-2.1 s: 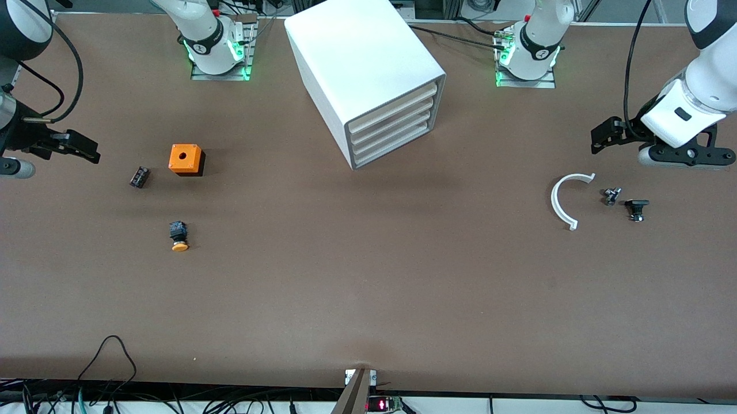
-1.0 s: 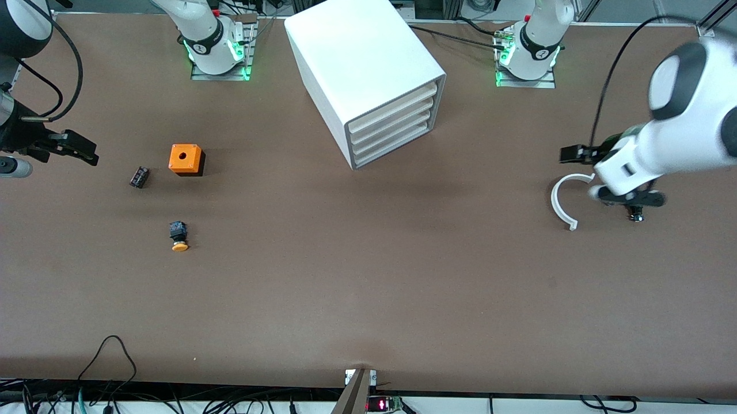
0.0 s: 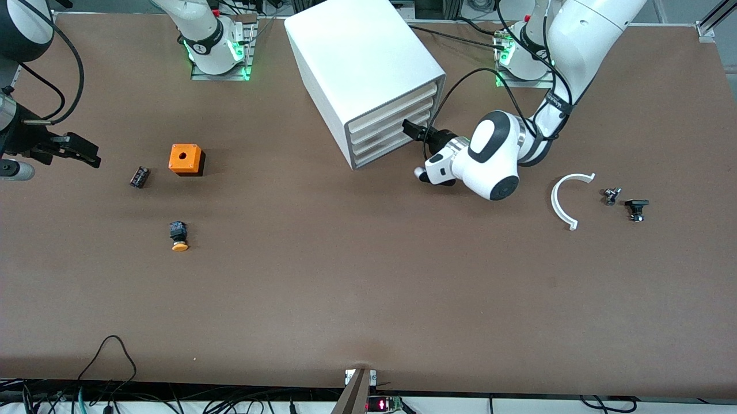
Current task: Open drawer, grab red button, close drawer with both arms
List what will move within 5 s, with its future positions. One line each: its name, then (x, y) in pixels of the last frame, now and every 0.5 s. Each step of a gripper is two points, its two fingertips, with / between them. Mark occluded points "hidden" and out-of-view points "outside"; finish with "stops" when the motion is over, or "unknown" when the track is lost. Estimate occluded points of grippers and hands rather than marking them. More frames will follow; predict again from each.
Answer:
white cabinet drawer: (377, 71) (377, 71) (377, 71) (377, 71) (377, 71) (377, 71) (403, 128) (407, 136) stops
robot's left gripper: (405, 124)/(428, 130) (404, 115)/(425, 121) (427, 137)/(429, 137) (423, 137)/(428, 138) (394, 112)/(415, 116) (394, 113)/(405, 116) (427, 156)/(433, 157) (466, 187)/(484, 190) (588, 166)/(624, 171) (605, 146)/(648, 147) (607, 145)/(651, 146)
robot's right gripper: (52, 161)/(97, 164) (140, 191)/(179, 185) (278, 193)/(314, 173) (302, 201)/(337, 179) (289, 209)/(326, 187) (289, 209)/(326, 187) (289, 209)/(325, 187) (338, 190)/(368, 164) (391, 180)/(397, 149) (405, 182)/(404, 152) (405, 178)/(402, 149)

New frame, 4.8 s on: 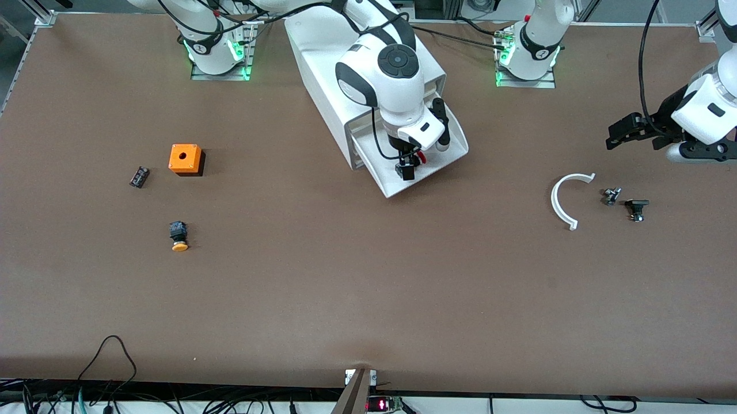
white cabinet drawer: (407, 136) (407, 136) (407, 136) (407, 136) (407, 136) (407, 136) (401, 123) (383, 85) (378, 74) stops
red push button: (410, 162) (410, 162) (395, 173) (380, 184) (342, 201) (273, 227) (224, 245) stops
robot's left gripper: (609, 146)/(652, 146) (604, 145)/(648, 146) (605, 145)/(649, 146) (604, 147)/(648, 148) (569, 168)/(608, 170) (481, 196)/(515, 193) (432, 167)/(462, 162) (406, 131)/(436, 130) (409, 135)/(439, 133) (506, 191)/(536, 182) (597, 143)/(639, 137)
robot's right gripper: (408, 178)/(405, 149) (404, 178)/(400, 150) (404, 173)/(403, 161) (402, 176)/(404, 165) (307, 216)/(317, 208) (210, 237)/(222, 233) (215, 245)/(227, 242) (205, 243)/(230, 239) (183, 233)/(220, 229) (109, 223)/(151, 227) (58, 172)/(100, 180)

